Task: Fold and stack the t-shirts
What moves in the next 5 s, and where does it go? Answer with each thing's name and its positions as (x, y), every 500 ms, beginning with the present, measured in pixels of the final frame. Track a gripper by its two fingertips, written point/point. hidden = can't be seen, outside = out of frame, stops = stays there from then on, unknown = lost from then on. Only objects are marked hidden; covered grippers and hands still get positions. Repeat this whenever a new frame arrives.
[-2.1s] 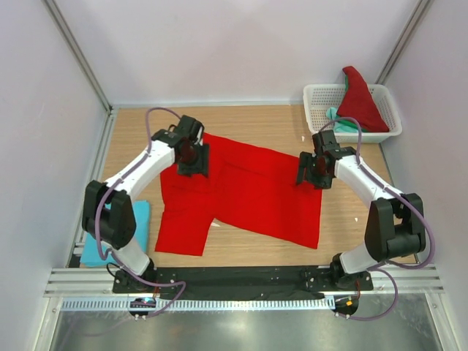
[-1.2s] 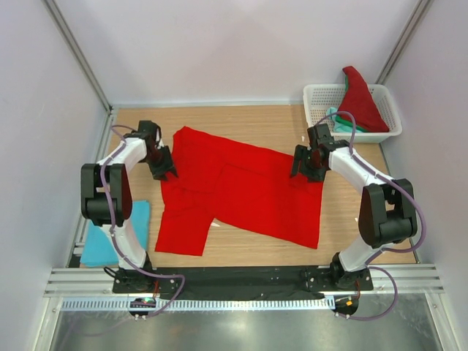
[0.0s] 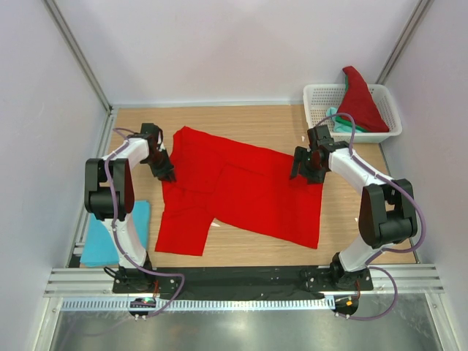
robot's right gripper: (291, 178)/(307, 183) (291, 178)/(307, 183) (291, 179)/(307, 183) (286, 181)/(301, 184) (214, 181)/(223, 184) (207, 188)/(213, 191) (207, 191)/(213, 194) (208, 191)/(211, 193) (213, 193)/(213, 193) stops

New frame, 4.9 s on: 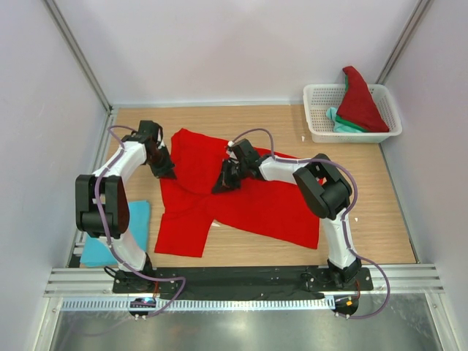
red t-shirt: (233, 192) (233, 193) (233, 194) (233, 194) (233, 194) (228, 184) (225, 180) stops
robot's left gripper: (176, 177)/(176, 177) (175, 183)/(175, 183) (173, 188)/(175, 187) (172, 150)/(181, 146) (189, 152)/(196, 149) (177, 143)/(185, 139) (168, 147)/(180, 141) (158, 211)/(168, 206) (160, 244)/(169, 235) (163, 241)/(163, 241) (167, 226)/(167, 226)
robot's right gripper: (213, 192)/(213, 192) (214, 194)/(214, 194) (215, 197)/(216, 197) (268, 166)/(285, 170) (296, 169)/(313, 175) (290, 154)/(307, 158) (289, 145)/(308, 149) (270, 198)/(289, 198) (268, 200)/(287, 202) (289, 208)/(302, 214) (298, 219)/(308, 228)

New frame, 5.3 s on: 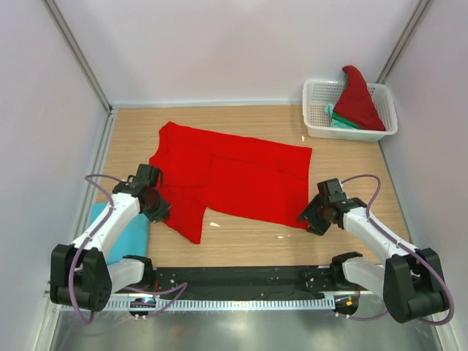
red t-shirt: (226, 178) (227, 176) (228, 172) (227, 164) (227, 161) (226, 159) stops
robot's left gripper: (167, 217)/(167, 217) (168, 202)/(168, 202) (178, 164)/(178, 164) (184, 132)/(184, 132) (183, 125)/(183, 125) (176, 119)/(176, 119) (175, 122)/(175, 122) (172, 123)/(172, 122) (166, 126)/(166, 126) stops
robot's right gripper: (298, 220)/(307, 229) (301, 224)/(301, 224) (304, 214)/(304, 214) (303, 197)/(303, 197) (303, 182)/(303, 182) (306, 181)/(306, 181) (304, 174)/(304, 174) stops

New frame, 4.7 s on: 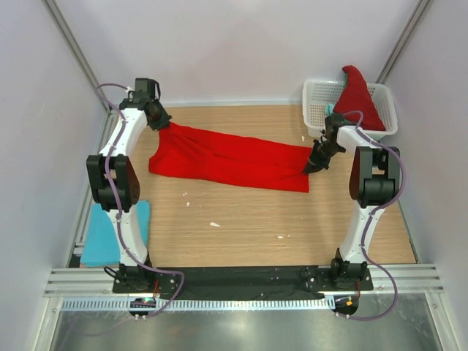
red t-shirt: (225, 158) (225, 158) (225, 158) (225, 158) (226, 160) (229, 168) (231, 172) stops
robot's left gripper: (168, 126)/(169, 125) (170, 123)/(170, 123) (159, 126)/(169, 121) (175, 165)/(180, 162) (174, 170)/(180, 165) (168, 167)/(177, 162) (194, 142)/(205, 141) (191, 146)/(203, 148) (188, 144)/(199, 147) (190, 141)/(199, 144) (195, 147)/(199, 149)
robot's right gripper: (304, 173)/(304, 173) (303, 173)/(305, 175) (305, 170)/(315, 176) (301, 187)/(311, 192) (304, 188)/(306, 189) (292, 220)/(299, 223) (295, 193)/(305, 196) (294, 194)/(304, 196) stops

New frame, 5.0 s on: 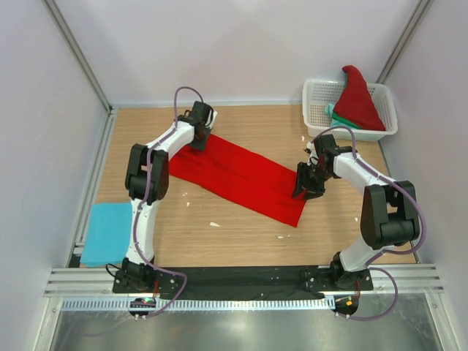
robot's left gripper: (195, 147)/(199, 149) (196, 139)/(196, 139) (193, 130)/(193, 130) (193, 130)/(193, 130) (194, 130)/(194, 130) (194, 130)/(194, 130) stops
robot's right gripper: (293, 197)/(303, 199) (298, 198)/(304, 200) (296, 200)/(304, 201) (293, 199)/(303, 201) (288, 197)/(299, 196) (284, 194)/(297, 192) (294, 194)/(306, 194) (292, 193)/(297, 193) (296, 194)/(307, 196) (300, 192)/(317, 205) (303, 192)/(307, 201)

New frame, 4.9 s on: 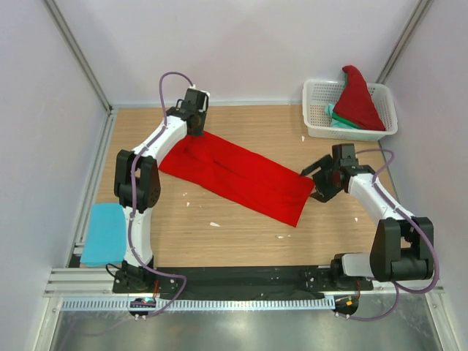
robot's left gripper: (195, 133)/(195, 133) (196, 134)/(196, 135) (196, 134)/(196, 134) (194, 135)/(194, 135) (189, 134)/(189, 134) (187, 133)/(187, 133) (187, 134)/(187, 134) (188, 133)/(188, 133) (189, 132)/(199, 134) (170, 132)/(180, 132) (163, 161)/(170, 154)
robot's right gripper: (301, 177)/(311, 194) (304, 192)/(306, 202) (303, 196)/(304, 204) (302, 206)/(302, 206) (302, 209)/(302, 209) (303, 203)/(303, 203) (306, 199)/(306, 199) (306, 198)/(306, 198) (309, 188)/(312, 195) (296, 170)/(319, 179) (266, 162)/(284, 164)

